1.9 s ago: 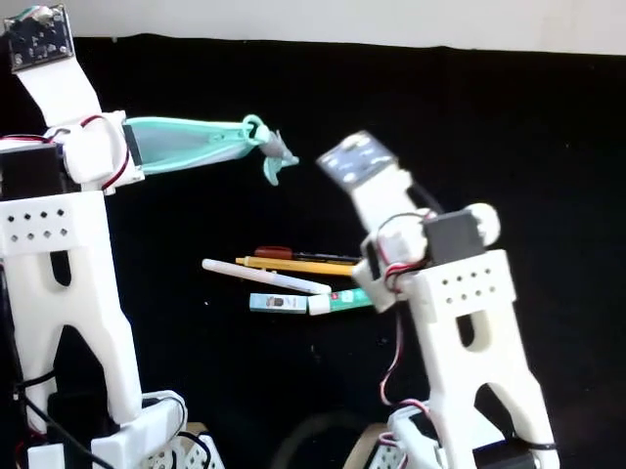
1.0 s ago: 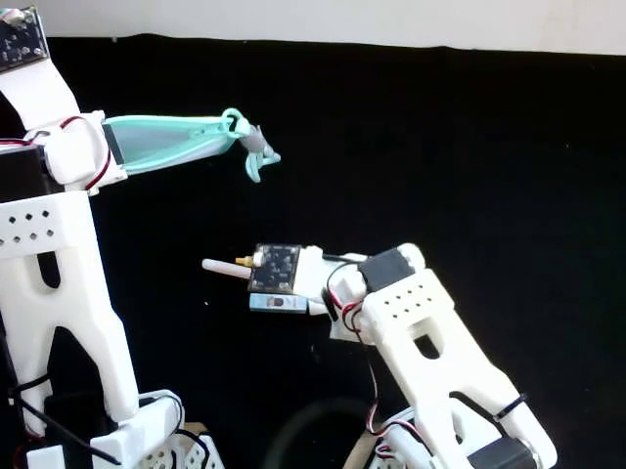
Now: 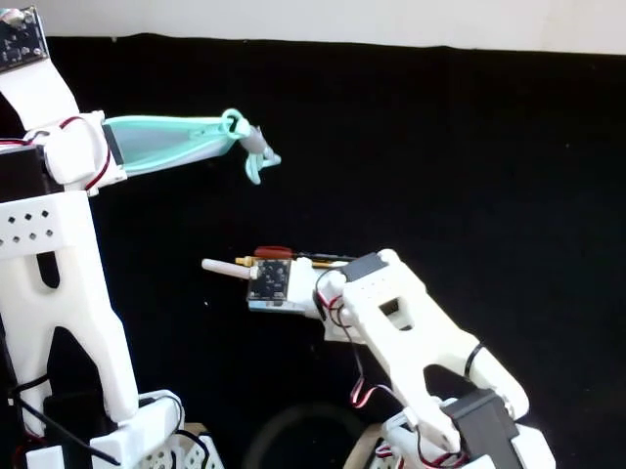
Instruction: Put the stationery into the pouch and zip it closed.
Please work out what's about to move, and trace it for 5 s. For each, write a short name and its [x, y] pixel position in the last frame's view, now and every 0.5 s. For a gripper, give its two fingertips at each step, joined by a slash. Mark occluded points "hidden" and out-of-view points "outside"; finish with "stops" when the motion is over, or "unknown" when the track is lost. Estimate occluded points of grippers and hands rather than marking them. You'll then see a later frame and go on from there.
translucent pouch with mint zipper: [168, 145] [168, 145] [168, 145] [169, 151] [172, 159] [176, 168] [179, 173] stops
green glue stick with white cap: [342, 300] [336, 302] [320, 260] [297, 183] [262, 136] [215, 104] [166, 104] [153, 98] [152, 100] [162, 117] [166, 137]
left gripper: [116, 164]/[111, 158] [116, 164]/[111, 158] [116, 164]/[111, 158] [117, 168]/[111, 162] [119, 174]/[113, 168] [123, 180]/[117, 174] [125, 183]/[119, 177] stops
right gripper: [340, 312]/[341, 289] [336, 310]/[340, 288] [317, 270]/[333, 254] [286, 197]/[314, 183] [247, 152]/[280, 135] [197, 121]/[232, 102] [151, 121]/[183, 104] [138, 112]/[168, 99] [137, 112]/[166, 100] [149, 132]/[176, 117] [148, 144]/[180, 124]

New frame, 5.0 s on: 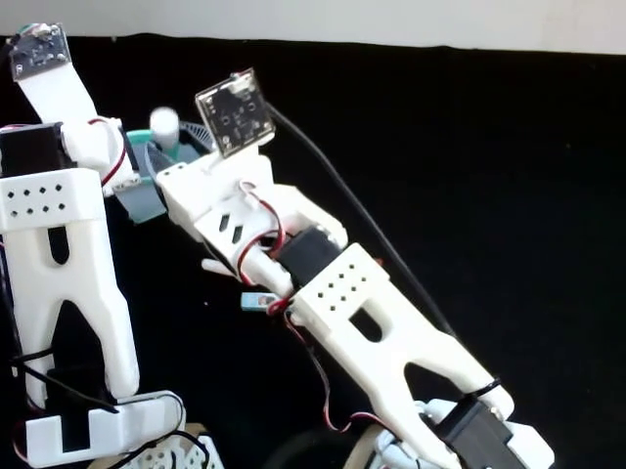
green glue stick with white cap: [166, 137] hidden hidden hidden [150, 195] stops
right gripper: [148, 144]/[180, 124] [148, 143]/[175, 124] [168, 147]/[195, 131] [196, 175]/[223, 159] [208, 239]/[230, 221] [238, 294]/[252, 273] [256, 323]/[264, 298] [261, 321]/[266, 296] [257, 308]/[263, 283] [252, 292]/[258, 269] [251, 283]/[259, 265]

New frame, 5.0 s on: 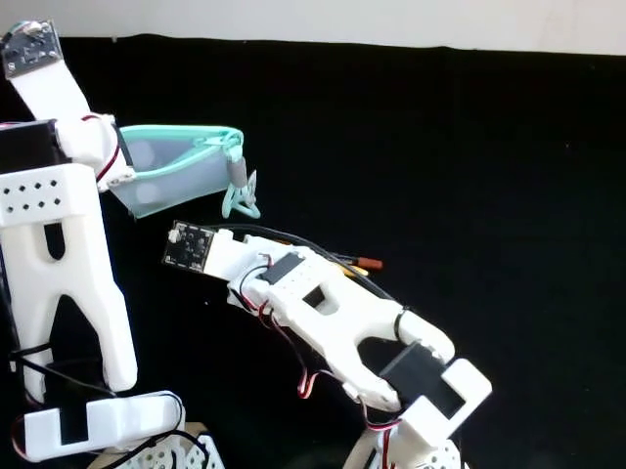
translucent pouch with mint zipper: [175, 167] [175, 167] [175, 167] [175, 167] [175, 167] [174, 162] [147, 148] [102, 148] [88, 148] [81, 148] [79, 149]
green glue stick with white cap: [148, 191] [148, 191] [148, 191] [148, 191] [148, 191] [147, 187] [122, 175] [79, 177] [67, 179] [59, 181] [56, 182]
light blue eraser: hidden hidden hidden [226, 209] [231, 196] [233, 209] [227, 216] [217, 221] hidden hidden hidden
white pastel pen: hidden hidden hidden [267, 269] [258, 289] [255, 294] stops
yellow pen: [304, 255] [304, 254] [304, 255] hidden [301, 269] hidden hidden hidden [301, 269] stops
left gripper: [123, 177]/[117, 171] [123, 177]/[117, 171] [123, 177]/[117, 171] [123, 177]/[117, 171] [123, 177]/[117, 171] [122, 172]/[117, 166] [98, 164]/[92, 158] [56, 169]/[50, 163] [45, 171]/[39, 165] [39, 172]/[33, 167] [38, 173]/[32, 167]
right gripper: [251, 283]/[259, 265] [248, 275]/[256, 261] [238, 255]/[249, 242] [221, 216]/[237, 205] [204, 171]/[221, 161] [208, 191]/[226, 179] [213, 214]/[230, 203] [210, 228]/[225, 218] [205, 224]/[219, 214] stops

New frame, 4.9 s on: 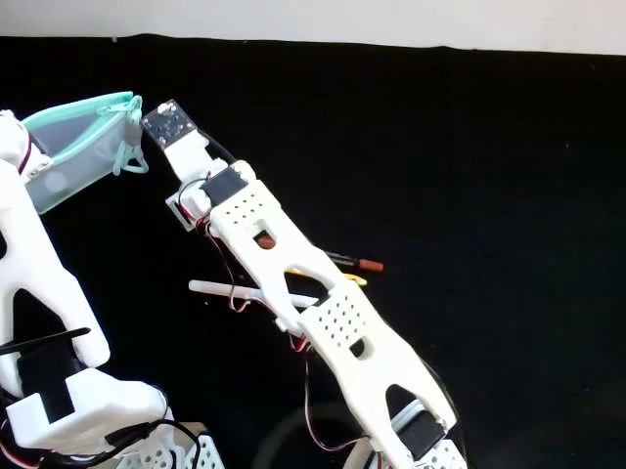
translucent pouch with mint zipper: [78, 149] [80, 149] [82, 149] [83, 149] [84, 149] [84, 149] [84, 149] [84, 149] [84, 149] [92, 147] [110, 144]
green glue stick with white cap: [56, 182] [58, 181] [60, 180] [63, 179] [64, 179] [64, 179] [64, 179] [64, 179] [64, 179] [71, 177] [89, 173]
light blue eraser: hidden hidden hidden [232, 230] [232, 230] [232, 230] [232, 230] [232, 230] [233, 230] [239, 219] [253, 193]
left gripper: [38, 173]/[32, 167] [39, 173]/[33, 167] [40, 173]/[34, 167] [41, 172]/[35, 166] [41, 172]/[35, 166] [41, 172]/[35, 166] [41, 172]/[35, 166] [41, 172]/[35, 166] [41, 172]/[35, 166] [48, 170]/[42, 164] [66, 165]/[60, 159]
right gripper: [203, 225]/[219, 214] [209, 225]/[230, 212] [212, 221]/[235, 213] [214, 218]/[240, 214] [218, 216]/[245, 214] [223, 215]/[249, 214] [228, 213]/[254, 214] [226, 220]/[250, 220] [224, 224]/[245, 224] [231, 212]/[248, 213] [246, 185]/[263, 185]

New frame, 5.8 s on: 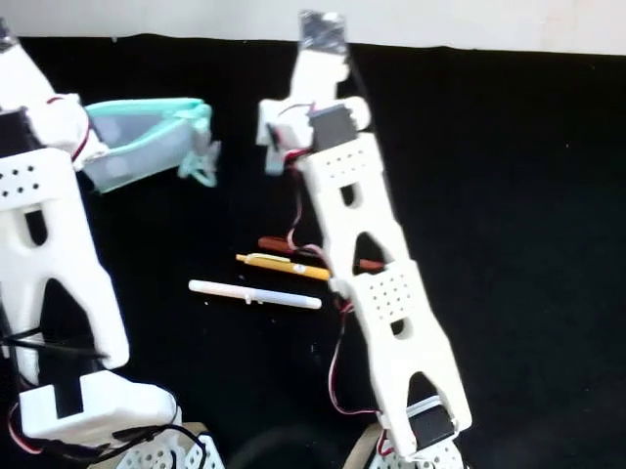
translucent pouch with mint zipper: [140, 140] [182, 127] [199, 139] [201, 141] [201, 139] [200, 139] [198, 137] [193, 135] [192, 134] [191, 133] [183, 133]
green glue stick with white cap: [117, 167] hidden [178, 168] [178, 166] [177, 164] [177, 164] [174, 159] [170, 158] [169, 160] [167, 161] hidden
light blue eraser: [277, 150] [287, 106] [264, 70] [233, 59] [202, 54] [174, 79] [161, 66] [155, 72] [158, 79] [162, 86] hidden
left gripper: [95, 157]/[89, 151] [133, 143]/[127, 137] [153, 151]/[147, 145] [155, 151]/[149, 145] [154, 149]/[148, 143] [154, 149]/[148, 143] [152, 147]/[146, 141] [144, 147]/[138, 141] [143, 146]/[137, 140] [141, 146]/[135, 140] [134, 145]/[128, 139]
right gripper: [269, 142]/[287, 142] [279, 74]/[296, 72] [249, 47]/[276, 45] [215, 43]/[245, 39] [184, 41]/[214, 36] [155, 71]/[183, 61] [141, 59]/[167, 48] [135, 65]/[160, 54] [139, 75]/[165, 62] [143, 84]/[170, 71] [144, 103]/[171, 89]

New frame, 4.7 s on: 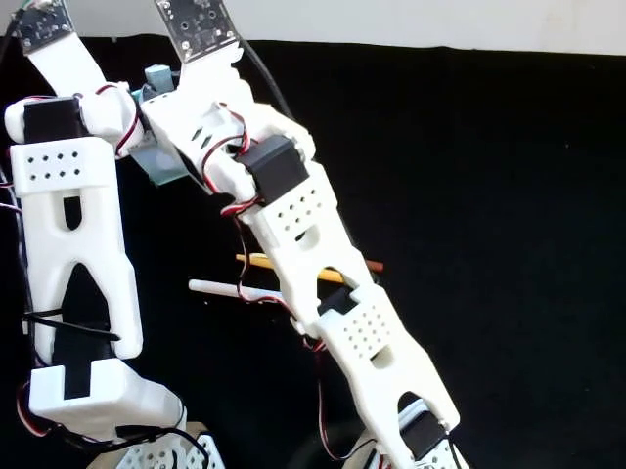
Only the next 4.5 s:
translucent pouch with mint zipper: [191, 133] [177, 132] [163, 132] [156, 129] stops
left gripper: [141, 146]/[135, 140] [130, 145]/[124, 139] [118, 144]/[112, 138] stops
right gripper: [145, 88]/[172, 74] [144, 114]/[171, 99] [144, 140]/[169, 123] [136, 125]/[163, 109] [170, 123]/[196, 109] [199, 141]/[223, 126] [215, 211]/[235, 193] [226, 265]/[241, 244] [233, 284]/[244, 263] [229, 298]/[235, 275]

